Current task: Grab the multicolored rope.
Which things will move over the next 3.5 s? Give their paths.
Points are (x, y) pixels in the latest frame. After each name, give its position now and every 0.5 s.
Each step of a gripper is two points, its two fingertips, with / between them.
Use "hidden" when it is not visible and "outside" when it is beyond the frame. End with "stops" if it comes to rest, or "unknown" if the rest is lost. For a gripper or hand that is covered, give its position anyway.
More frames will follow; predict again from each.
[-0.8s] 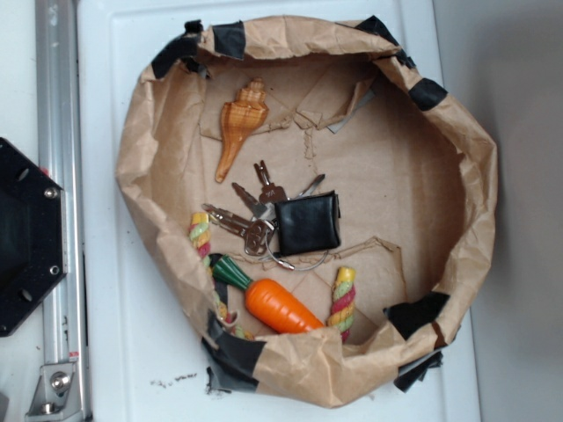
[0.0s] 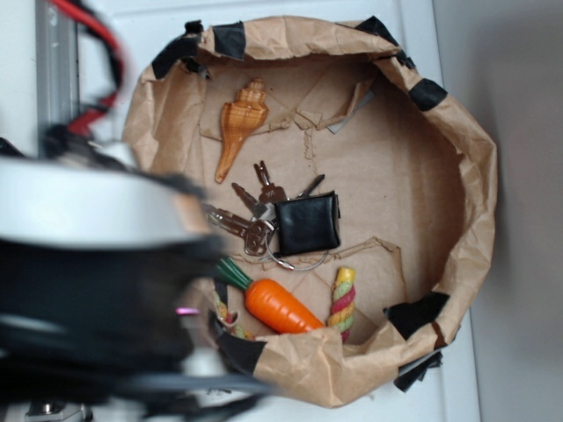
orange toy carrot: (273, 301) (273, 301) (273, 301) (273, 301) hidden hidden (259, 310) (241, 256)
black robot gripper: (150, 255)/(150, 325) (195, 220)/(195, 290) (241, 185)/(241, 256) (307, 215)/(285, 275) (323, 259)/(305, 311) (307, 287)/(299, 319) (281, 273)/(277, 296) (263, 211)/(260, 233)

